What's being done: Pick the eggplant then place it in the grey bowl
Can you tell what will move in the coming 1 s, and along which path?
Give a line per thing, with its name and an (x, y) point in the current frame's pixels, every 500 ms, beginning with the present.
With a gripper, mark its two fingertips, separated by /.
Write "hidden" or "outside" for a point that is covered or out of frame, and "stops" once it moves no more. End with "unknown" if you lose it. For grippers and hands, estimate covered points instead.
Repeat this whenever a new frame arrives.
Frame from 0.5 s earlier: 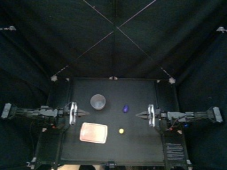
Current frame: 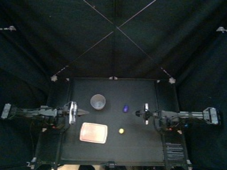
right gripper: (135, 115)/(135, 112) (131, 116)/(130, 107) (126, 116)/(125, 106)

